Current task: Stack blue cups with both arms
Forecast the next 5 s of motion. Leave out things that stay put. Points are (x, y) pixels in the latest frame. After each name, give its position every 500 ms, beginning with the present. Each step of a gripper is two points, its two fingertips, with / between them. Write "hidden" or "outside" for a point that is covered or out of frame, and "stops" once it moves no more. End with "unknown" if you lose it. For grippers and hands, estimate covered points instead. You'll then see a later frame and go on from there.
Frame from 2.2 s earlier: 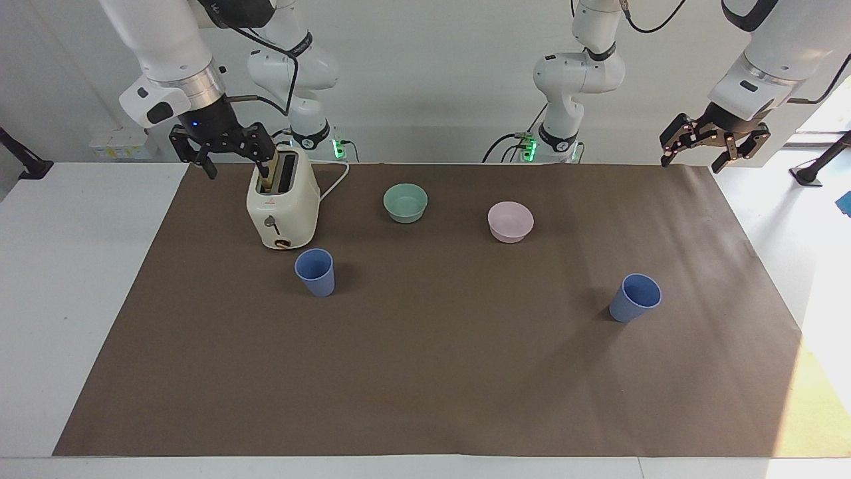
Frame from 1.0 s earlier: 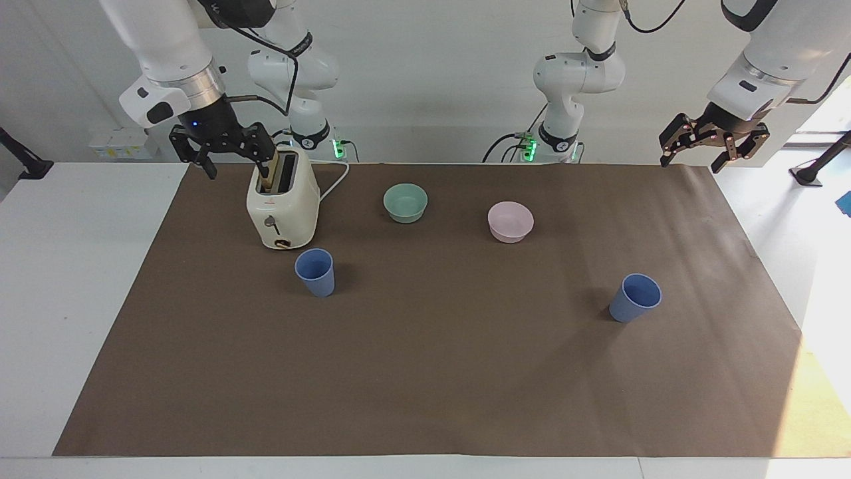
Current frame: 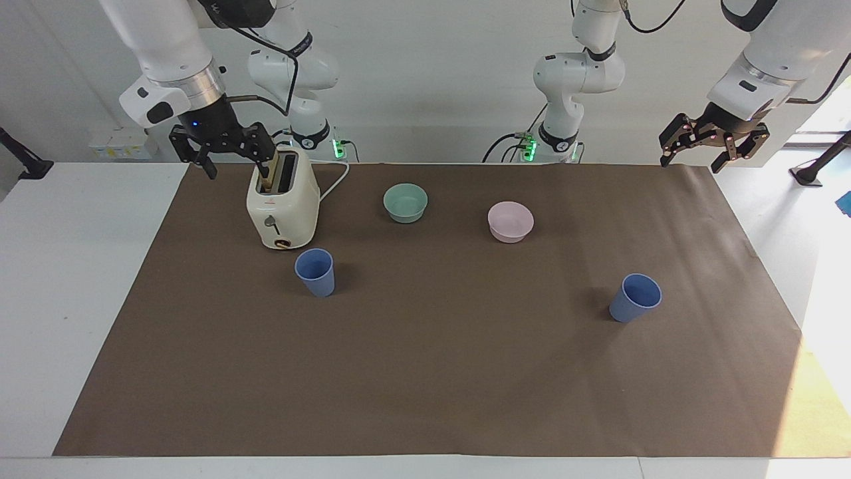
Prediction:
robot's left gripper: (666, 164)/(714, 169) (666, 164)/(714, 169) (666, 164)/(714, 169) (666, 164)/(714, 169) (666, 164)/(713, 169) (667, 173)/(715, 178) (675, 217)/(722, 220) (673, 255)/(718, 257) (658, 288)/(699, 290) (644, 289)/(674, 290) (648, 293)/(652, 293)

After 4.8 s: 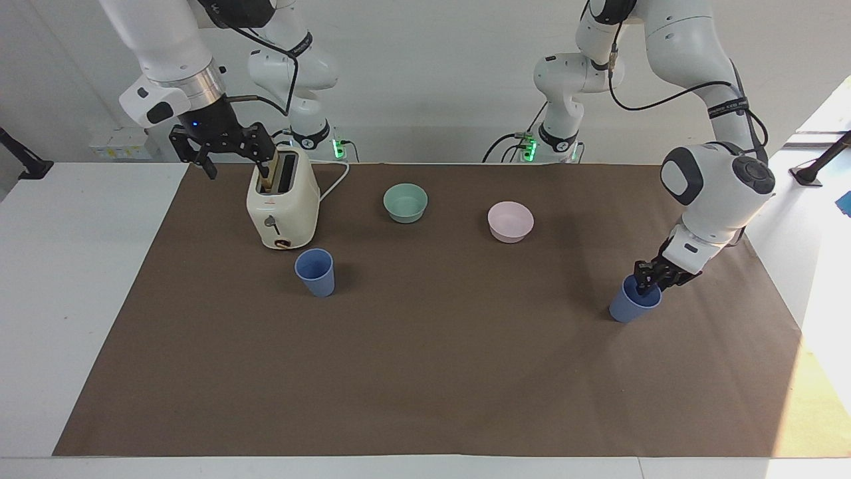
blue cup: (636, 298) (631, 287) (562, 270) (474, 267) (452, 262) stops
robot's left gripper: (640, 292)/(659, 292) (649, 285)/(651, 285) (575, 269)/(576, 269) (486, 265)/(488, 265) (466, 260)/(469, 260) (457, 260)/(488, 260) (540, 238)/(581, 240) (637, 206)/(682, 210) (670, 183)/(719, 187) stops
robot's right gripper: (216, 176)/(264, 174) (216, 176)/(264, 174) (216, 176)/(264, 174) (216, 176)/(264, 174) (216, 176)/(264, 174) (213, 176)/(262, 175) (232, 201)/(279, 198) (271, 259)/(312, 254) (277, 267)/(315, 264) (286, 282)/(310, 280) (296, 276)/(297, 276)

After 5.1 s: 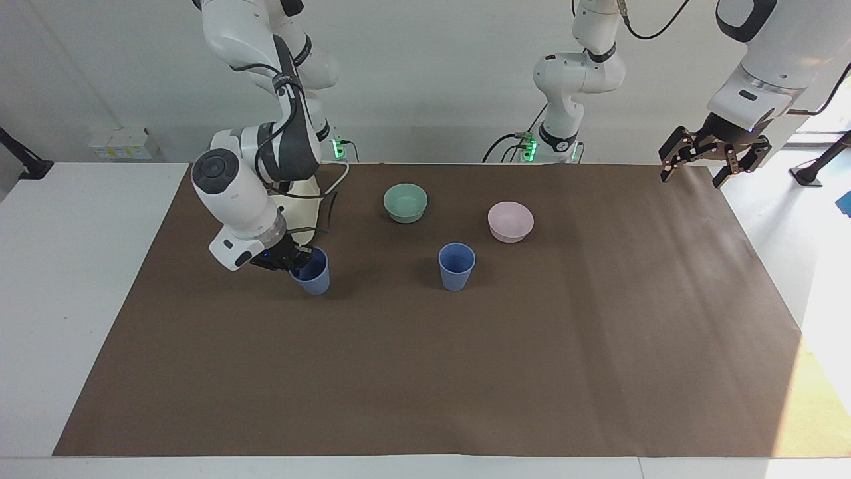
blue cup: (311, 270) (357, 247) (443, 221) (461, 233) (457, 246) (457, 245) (457, 250) (457, 260) stops
robot's right gripper: (294, 273)/(296, 273) (339, 249)/(341, 249) (432, 217)/(433, 217) (442, 239)/(444, 239) (435, 249)/(437, 249) (437, 245)/(439, 245) (437, 244)/(440, 244) (421, 243)/(454, 241) (338, 227)/(385, 222) (255, 191)/(307, 190) (253, 199)/(302, 194)

